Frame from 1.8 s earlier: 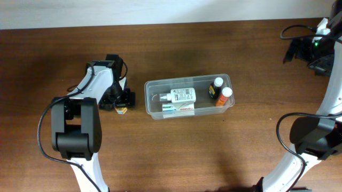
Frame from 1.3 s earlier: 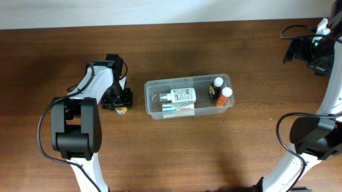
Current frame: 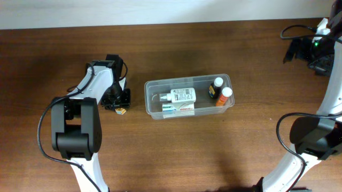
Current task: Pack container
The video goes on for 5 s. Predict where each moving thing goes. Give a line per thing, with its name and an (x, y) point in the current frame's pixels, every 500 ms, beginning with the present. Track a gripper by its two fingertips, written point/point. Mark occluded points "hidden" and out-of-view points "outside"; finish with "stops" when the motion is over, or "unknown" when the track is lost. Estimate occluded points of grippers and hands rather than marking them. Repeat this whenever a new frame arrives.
small jar with gold lid: (120, 110) (120, 110) (119, 109) hidden hidden hidden hidden (194, 90) (198, 94) (198, 99) (197, 102)
robot's left gripper: (117, 111)/(127, 110) (117, 111)/(126, 110) (116, 109)/(126, 108) (112, 85)/(122, 84) (143, 73)/(153, 74) (181, 77)/(191, 80) (189, 82)/(199, 84) (192, 88)/(202, 90) (198, 92)/(207, 94) (195, 98)/(204, 100) (193, 101)/(202, 103)

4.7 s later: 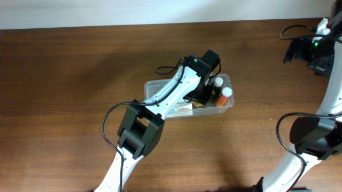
robot's left gripper: (194, 100)/(203, 103) (192, 101)/(201, 103) (193, 102)/(202, 104) (191, 103)/(201, 105) (192, 103)/(201, 105) (193, 103)/(202, 105) (194, 105)/(203, 106) (193, 104)/(204, 106) (192, 85)/(207, 89) (154, 51)/(182, 54) (112, 57)/(146, 59)

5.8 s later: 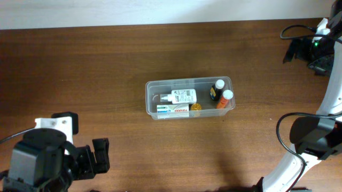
robot's left gripper: (69, 147)/(107, 142) (78, 134)/(114, 132) (104, 120)/(133, 126) (105, 126)/(132, 133) (102, 119)/(130, 126) (99, 118)/(128, 124) stops
robot's right gripper: (284, 61)/(311, 73) (284, 61)/(311, 73) (284, 61)/(311, 73) (284, 61)/(311, 73) (284, 61)/(311, 73) (284, 61)/(311, 73) (284, 61)/(311, 73) (284, 61)/(311, 73) (284, 61)/(311, 73) (284, 60)/(311, 72) (257, 52)/(289, 56)

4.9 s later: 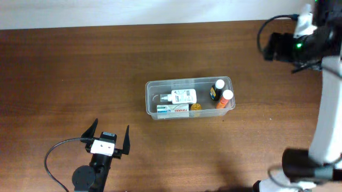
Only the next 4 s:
robot's right gripper: (263, 52)/(294, 59) (249, 71)/(280, 72) (246, 114)/(275, 112) (239, 120)/(266, 116) (236, 119)/(263, 112) (233, 118)/(260, 111) (231, 120)/(258, 114) stops

